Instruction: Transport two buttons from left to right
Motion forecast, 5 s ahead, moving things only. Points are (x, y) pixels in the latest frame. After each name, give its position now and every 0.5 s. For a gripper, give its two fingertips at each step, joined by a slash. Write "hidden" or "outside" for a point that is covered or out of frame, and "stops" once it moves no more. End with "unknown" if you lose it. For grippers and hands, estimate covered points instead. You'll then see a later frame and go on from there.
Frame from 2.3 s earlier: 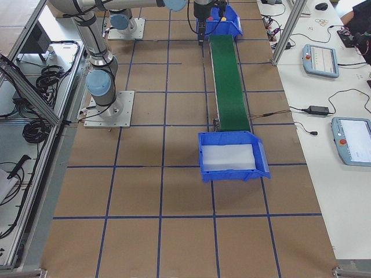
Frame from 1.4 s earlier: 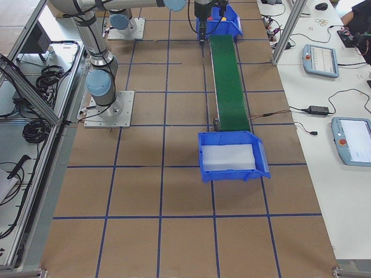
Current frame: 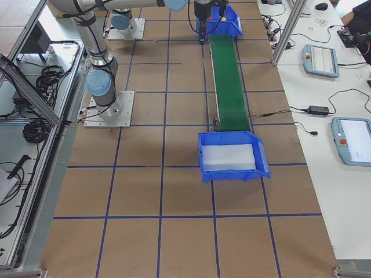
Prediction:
robot's left gripper: outside/(212, 4) (216, 5)/(215, 11) (213, 9)/(214, 16) (210, 13)/(213, 20) (209, 17)/(212, 23) (208, 19)/(210, 23) (211, 14)/(213, 17) (212, 2)/(213, 5) (215, 9)/(215, 12) (221, 24)/(221, 26) (221, 29)/(222, 32)

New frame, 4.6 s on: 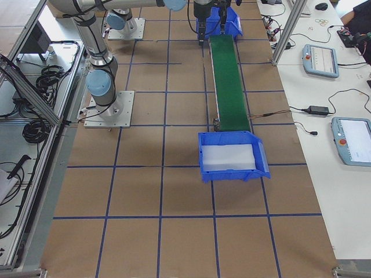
red push button: (223, 32) (222, 34) (222, 36) (222, 38) (222, 38) (223, 38) (223, 39) (223, 40) (224, 41) stops
robot's left gripper: (221, 24)/(221, 27) (221, 29)/(222, 32) (221, 31)/(222, 33) (221, 29)/(222, 33) (223, 15)/(224, 21) (225, 5)/(225, 12) (226, 7)/(226, 14) (225, 12)/(225, 18) (224, 14)/(225, 20) (222, 16)/(224, 22) (222, 18)/(223, 22)

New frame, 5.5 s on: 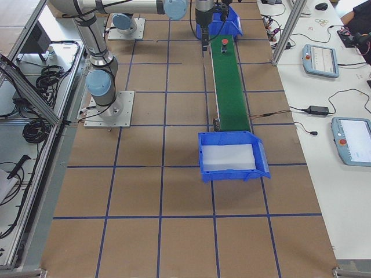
robot's left gripper: (223, 18)/(224, 21) (224, 9)/(225, 12) (222, 0)/(223, 3) (223, 14)/(224, 18) (222, 28)/(223, 31) (222, 29)/(223, 33) (222, 24)/(225, 31) (214, 0)/(216, 7) outside outside outside
robot's right gripper: (203, 39)/(205, 50) (204, 39)/(205, 50) (204, 39)/(206, 50) (209, 40)/(211, 51) (214, 44)/(217, 56) (214, 53)/(218, 66) (215, 70)/(223, 84) (222, 87)/(232, 101) (221, 93)/(231, 106) (221, 98)/(234, 108) (221, 102)/(236, 109)

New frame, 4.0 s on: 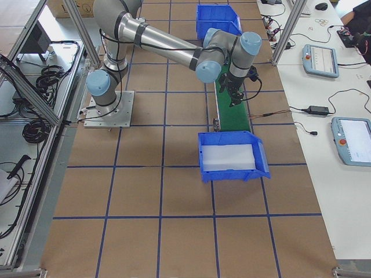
yellow push button: hidden hidden hidden (223, 42) (223, 43) (224, 44) (224, 46) (224, 47) (224, 48) stops
robot's right gripper: (221, 93)/(231, 106) (221, 98)/(234, 108) (221, 102)/(236, 109) (220, 99)/(236, 105) (215, 96)/(231, 102) (219, 100)/(236, 104) (221, 104)/(238, 105) (221, 109)/(238, 108) stops

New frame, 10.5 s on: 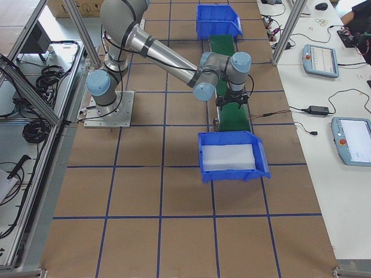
robot's right gripper: (221, 109)/(238, 108) (222, 109)/(238, 108) (226, 109)/(243, 107) (228, 110)/(245, 108) (227, 110)/(243, 109) (226, 108)/(243, 107) (225, 107)/(241, 106) (225, 105)/(242, 104) (225, 106)/(241, 104) (225, 107)/(241, 105) (229, 108)/(238, 107)

